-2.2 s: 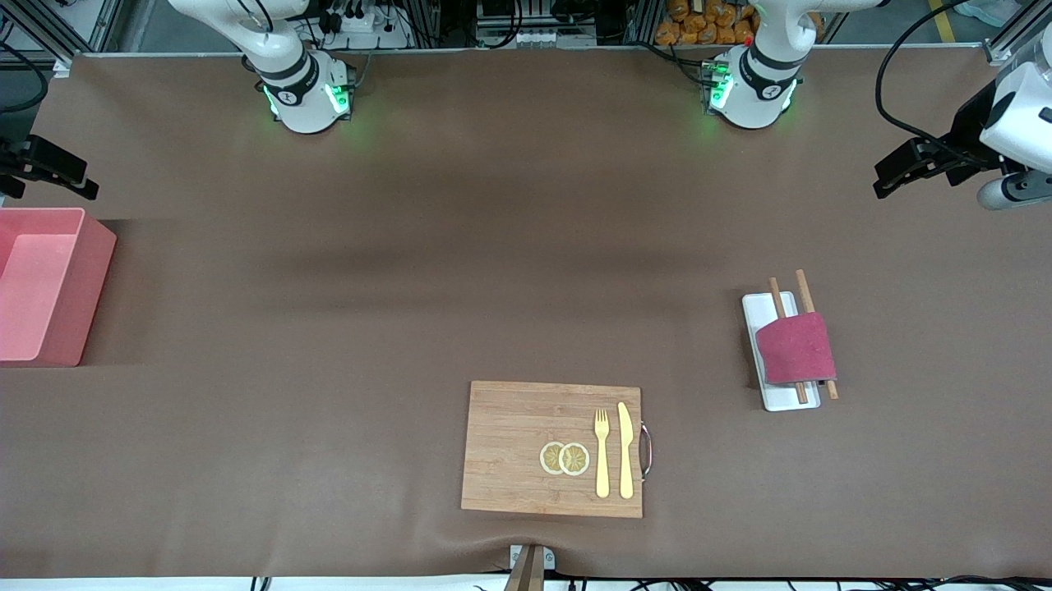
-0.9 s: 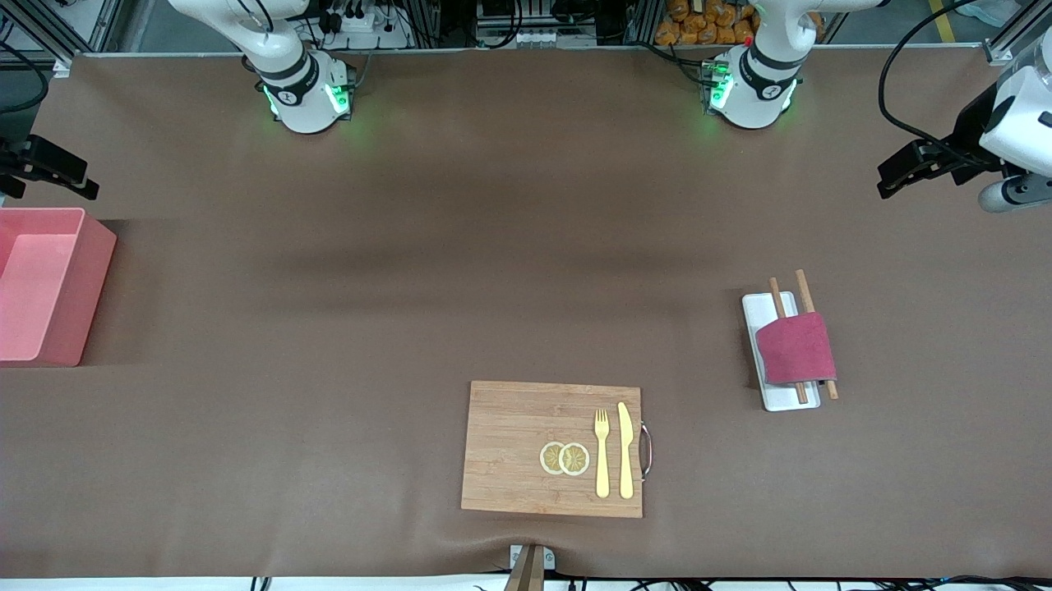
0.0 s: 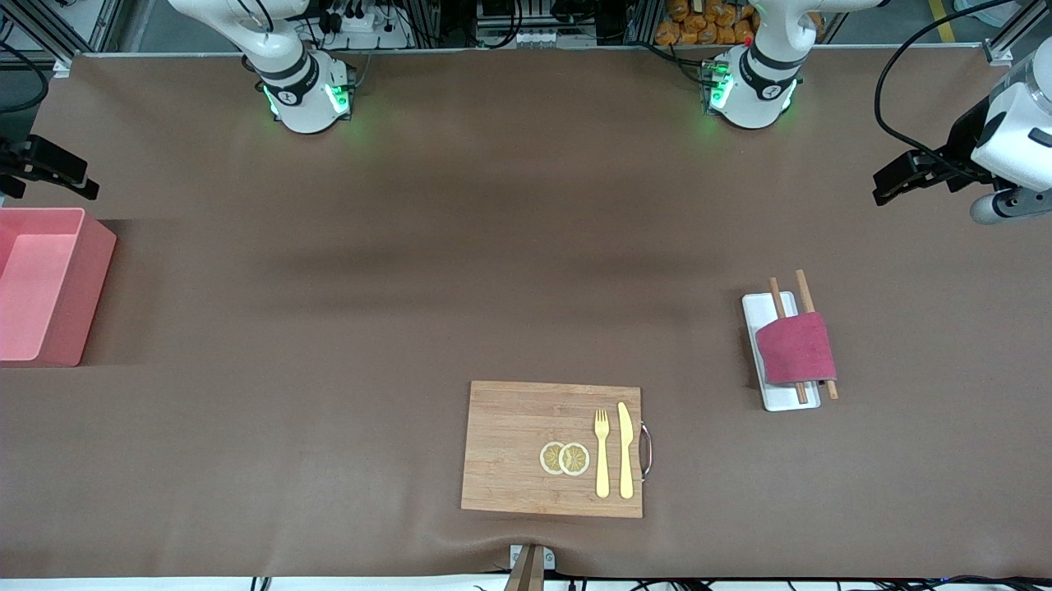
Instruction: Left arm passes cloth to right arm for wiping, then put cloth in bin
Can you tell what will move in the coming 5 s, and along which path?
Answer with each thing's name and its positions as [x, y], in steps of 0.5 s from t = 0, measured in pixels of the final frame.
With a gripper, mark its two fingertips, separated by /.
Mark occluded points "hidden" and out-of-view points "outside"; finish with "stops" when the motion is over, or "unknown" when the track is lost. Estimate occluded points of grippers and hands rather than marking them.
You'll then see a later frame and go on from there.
dark pink cloth: [796, 348] [796, 348] [796, 348] [796, 348] [796, 348] [796, 348] [796, 348] [796, 348] [776, 345] [695, 332] [583, 317]
robot's left gripper: [879, 200]/[946, 187] [872, 226]/[937, 215] [829, 288]/[886, 278] [816, 326]/[867, 315] [806, 335]/[844, 327] [805, 334]/[834, 328] [809, 332]/[823, 329] [818, 331]/[820, 331] [804, 328]/[806, 327] [690, 307]/[691, 306] [560, 292]/[561, 290]
robot's right gripper: [27, 192]/[94, 194] [31, 193]/[99, 194] [70, 213]/[135, 211] [109, 267]/[169, 265] [170, 308]/[227, 301] [219, 320]/[274, 305] [258, 303]/[301, 290] [278, 297]/[318, 284] [302, 301]/[337, 287] [361, 314]/[397, 292] [400, 325]/[435, 288]

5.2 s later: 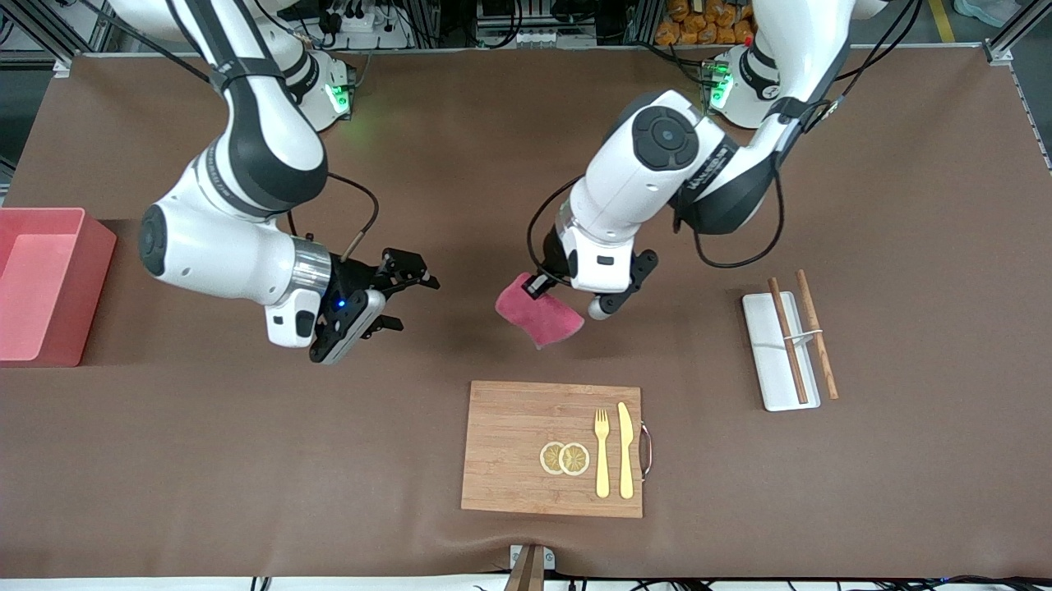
dark pink cloth: [539, 310] [492, 297] [480, 286] [473, 295] [464, 302] [465, 298] [464, 299] [399, 302] [331, 305] [252, 317] [171, 332]
robot's left gripper: [534, 292]/[535, 291] [486, 280]/[487, 279] [467, 266]/[468, 265] [462, 273]/[463, 271] [453, 288]/[454, 287] [443, 282]/[444, 281] [439, 284]/[443, 279] [534, 315]/[564, 283] [730, 321]/[778, 291] [865, 299]/[922, 278] [895, 263]/[959, 246]
robot's right gripper: [403, 323]/[436, 285] [429, 315]/[457, 268] [433, 312]/[453, 264] [415, 297]/[432, 250] [434, 298]/[452, 250] [446, 292]/[456, 264] [451, 276]/[452, 274] [413, 270]/[414, 268] [326, 282]/[327, 280] [253, 317]/[254, 316] [154, 333]/[155, 332]

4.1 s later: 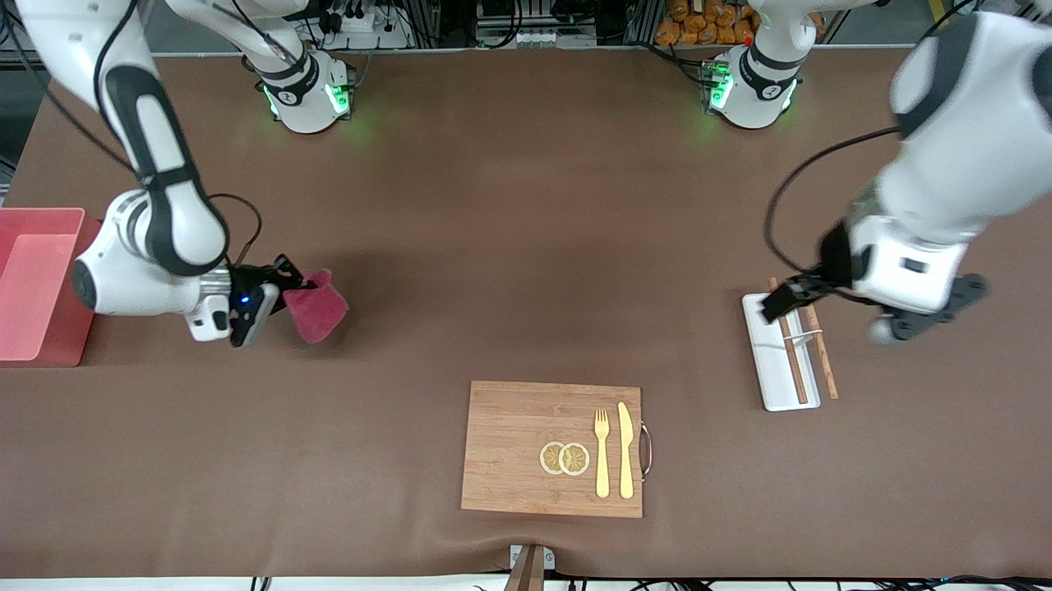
dark pink cloth: [316, 305] [234, 320] [153, 335] [79, 350] [150, 360] [242, 373] [302, 382] hidden hidden hidden [49, 287]
robot's left gripper: [767, 318]/[818, 291] [870, 292]/[928, 271] [907, 258]/[973, 242] [909, 235]/[978, 221] [912, 224]/[982, 211] [922, 224]/[991, 209] [915, 219]/[984, 205] [903, 216]/[972, 203] [898, 211]/[967, 199] [907, 205]/[977, 192] [914, 204]/[983, 191]
robot's right gripper: [312, 287]/[313, 286] [236, 324]/[237, 323] [133, 334]/[134, 332] [62, 327]/[64, 325] [129, 333]/[130, 331] [243, 358]/[244, 356] [262, 353]/[263, 351] [97, 321]/[99, 319] outside outside outside

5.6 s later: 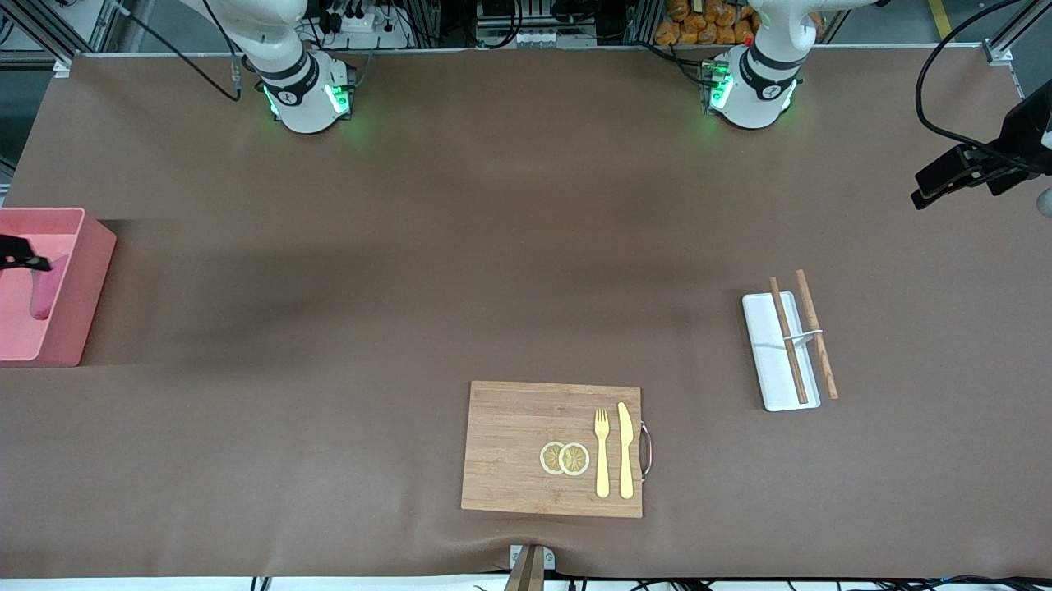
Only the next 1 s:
robot's right gripper: outside/[46, 266] [66, 246]/[129, 227] [88, 189]/[150, 185]

